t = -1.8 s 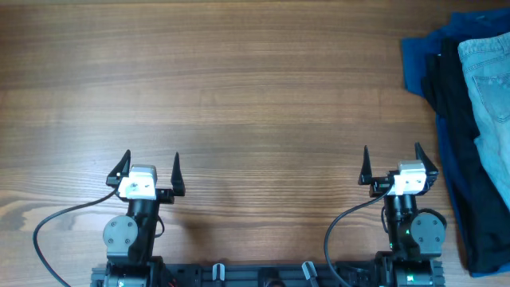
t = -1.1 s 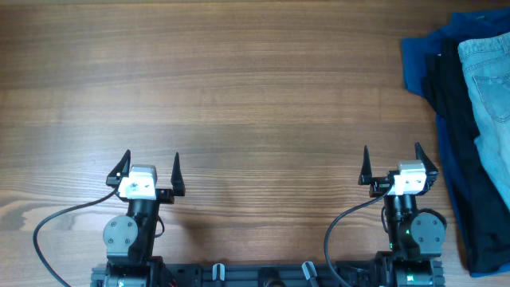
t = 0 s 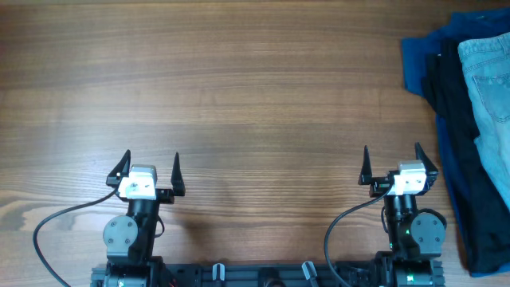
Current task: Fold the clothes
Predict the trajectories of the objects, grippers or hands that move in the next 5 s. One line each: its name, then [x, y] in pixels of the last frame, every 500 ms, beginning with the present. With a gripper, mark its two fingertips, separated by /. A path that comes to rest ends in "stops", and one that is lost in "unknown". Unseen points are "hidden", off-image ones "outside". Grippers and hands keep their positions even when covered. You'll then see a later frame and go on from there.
light blue denim shorts: [507, 128] [507, 128] [507, 128] hidden [507, 128] [507, 128] [507, 128] [507, 126] [504, 116] [404, 90] [256, 94]
robot's right gripper: [367, 148]/[414, 144] [367, 148]/[414, 144] [374, 143]/[423, 139] [403, 54]/[463, 51] [477, 19]/outside [473, 58]/[504, 64] [457, 67]/[483, 70] [475, 63]/[477, 63] [490, 40]/[494, 40] [312, 15]/[314, 15] [170, 78]/[191, 64]

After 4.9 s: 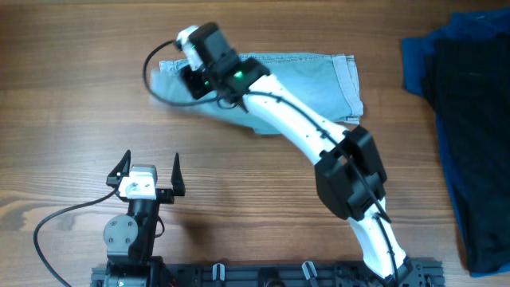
robot's left gripper: [130, 151]/[175, 153] [130, 151]/[175, 153] [122, 142]/[170, 145] [109, 71]/[161, 73] [134, 42]/[158, 38] [134, 77]/[161, 61] [134, 77]/[162, 61] [138, 75]/[158, 64] [145, 92]/[164, 81] [151, 93]/[164, 86] [157, 90]/[157, 89]
robot's right gripper: [178, 79]/[194, 69] [257, 40]/[284, 33] [351, 39]/[382, 40] [355, 40]/[387, 41] [342, 41]/[368, 38] [337, 49]/[355, 46] [327, 64]/[339, 62] [331, 63]/[331, 63] stops

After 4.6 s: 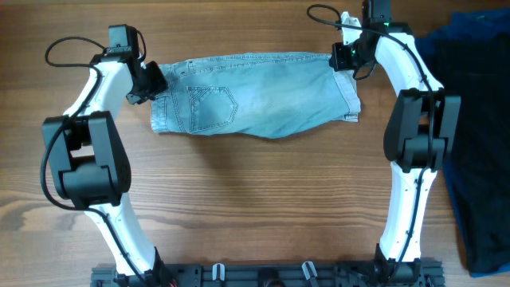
light blue denim shorts: [255, 93] [255, 98] [254, 102] [254, 106] [258, 125] [261, 144] [262, 159] [258, 165] [256, 164] [255, 164] [257, 141]
robot's left gripper: [152, 93]/[164, 86] [156, 87]/[156, 87] [144, 80]/[144, 80] [146, 123]/[146, 123] [148, 150]/[148, 150] [191, 198]/[191, 198] [187, 246]/[218, 242] [209, 200]/[209, 200] [183, 180]/[183, 180] [183, 179]/[183, 179] [179, 138]/[179, 138]
robot's right gripper: [331, 63]/[332, 63] [331, 62]/[331, 62] [339, 65]/[340, 65] [351, 102]/[351, 102] [362, 124]/[362, 124] [360, 174]/[360, 174] [364, 158]/[388, 163] [358, 98]/[370, 99] [360, 96]/[364, 96] stops

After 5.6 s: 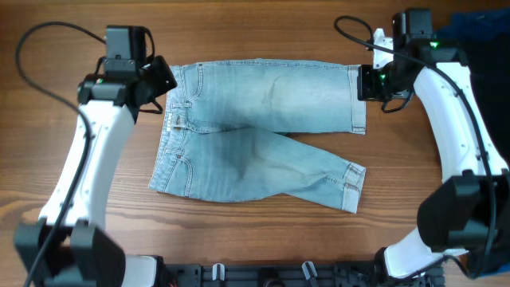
robot's left gripper: [161, 79]/[161, 79] [168, 88]/[169, 87] [169, 89]/[170, 88] [167, 90]/[171, 88] [157, 100]/[171, 94] [156, 101]/[172, 94] stops
robot's right gripper: [359, 92]/[359, 92] [344, 108]/[344, 108] [338, 75]/[338, 76] [347, 58]/[360, 59] [381, 131]/[398, 139] [355, 164]/[371, 174] [353, 162]/[368, 173] [349, 160]/[363, 172] [346, 155]/[363, 171] [349, 157]/[373, 175] [350, 163]/[371, 179]

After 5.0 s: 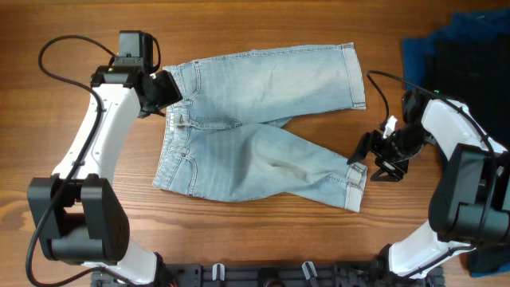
robot's left gripper: [154, 103]/[175, 93] [154, 103]/[175, 93] [153, 103]/[175, 93] [153, 104]/[175, 93] [153, 104]/[176, 93] [153, 104]/[176, 93] [153, 104]/[176, 93] [152, 107]/[174, 96] [140, 113]/[162, 98] stops
robot's right gripper: [350, 163]/[371, 179] [349, 155]/[369, 171] [350, 156]/[365, 169] [343, 151]/[361, 170] [344, 153]/[367, 173] [343, 148]/[363, 166] [356, 155]/[356, 156] [376, 108]/[376, 109] [364, 141]/[377, 149] [350, 149]/[361, 158] [348, 129]/[351, 132]

